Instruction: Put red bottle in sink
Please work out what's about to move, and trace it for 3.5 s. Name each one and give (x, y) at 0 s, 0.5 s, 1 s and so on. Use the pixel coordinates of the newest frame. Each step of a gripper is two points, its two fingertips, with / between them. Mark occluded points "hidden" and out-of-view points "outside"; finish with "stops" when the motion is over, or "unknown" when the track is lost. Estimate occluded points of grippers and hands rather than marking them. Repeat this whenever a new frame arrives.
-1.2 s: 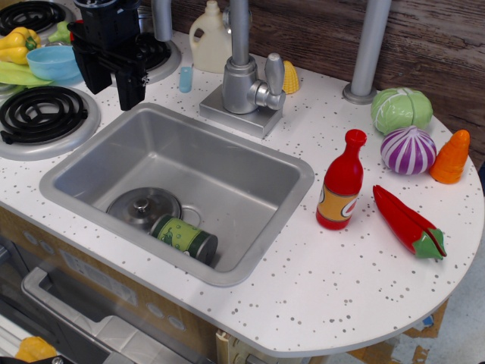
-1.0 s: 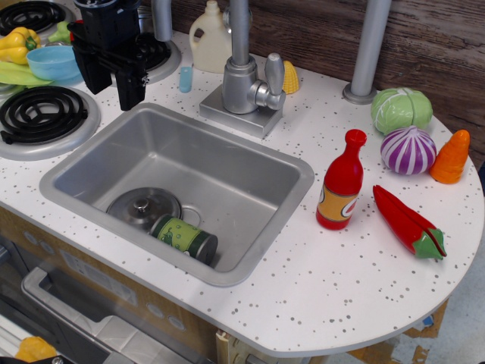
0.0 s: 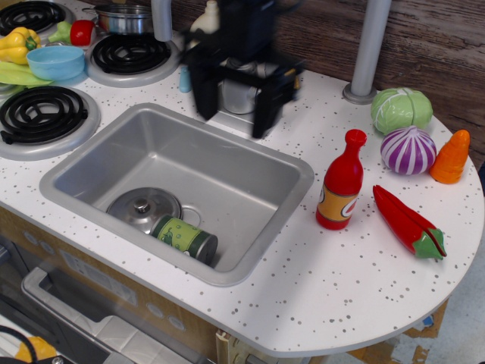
red bottle with orange label: (341, 184) (341, 184) (341, 184) (341, 184) (315, 167) (272, 146) (215, 150) (205, 176)
black robot gripper: (207, 118)/(258, 137) (304, 114)/(360, 135) (349, 126)/(402, 149) (321, 157)/(369, 177) (298, 146)/(332, 161) (263, 123)/(283, 134) (200, 127)/(216, 138) (187, 157)/(202, 166)

